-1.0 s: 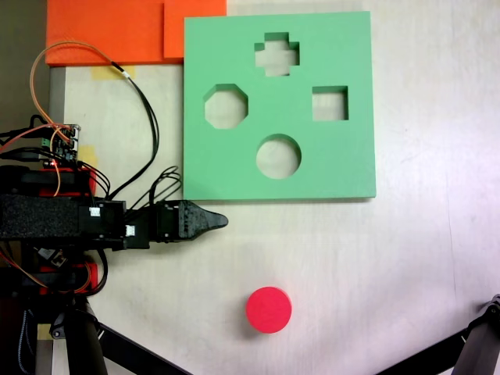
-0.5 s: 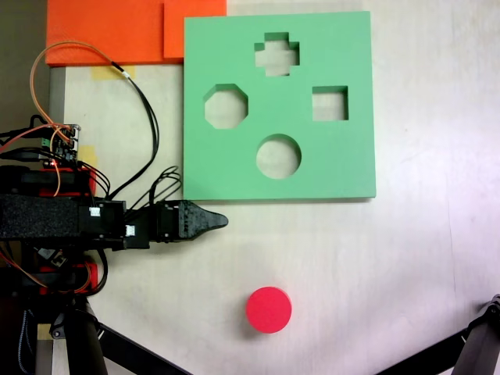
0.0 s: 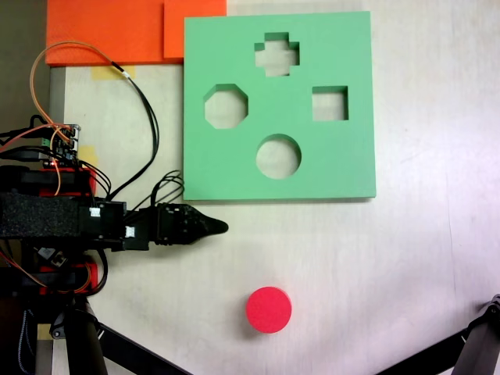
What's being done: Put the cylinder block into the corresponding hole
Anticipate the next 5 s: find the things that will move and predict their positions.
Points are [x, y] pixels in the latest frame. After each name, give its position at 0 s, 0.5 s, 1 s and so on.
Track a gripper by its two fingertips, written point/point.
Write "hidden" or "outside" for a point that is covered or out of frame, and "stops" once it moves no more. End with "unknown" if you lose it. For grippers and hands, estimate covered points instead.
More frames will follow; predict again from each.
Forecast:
red cylinder block: [269, 309] [269, 309] [269, 309] [269, 309] [269, 309] [282, 316] [299, 320] [303, 309] [287, 235] [271, 186] [278, 156]
black robot gripper: [227, 227]/[227, 228] [232, 225]/[218, 277] [234, 234]/[180, 310] [263, 261]/[205, 330] [292, 288]/[230, 349] [316, 305]/[257, 362] [323, 304]/[295, 351] [326, 292]/[301, 339] [305, 212]/[297, 270] [282, 161]/[287, 219] [282, 132]/[296, 185]

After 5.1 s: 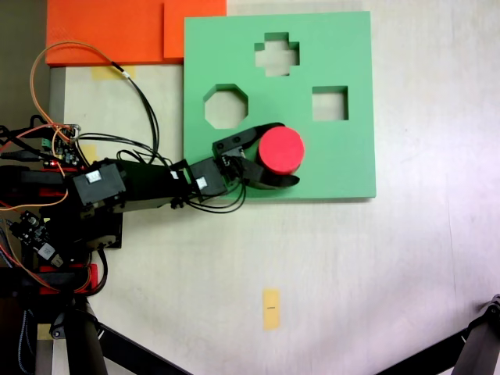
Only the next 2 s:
black robot gripper: [284, 127]/[298, 180] [287, 126]/[303, 177] [254, 144]/[264, 206] [241, 186]/[244, 214] [232, 211]/[232, 211]

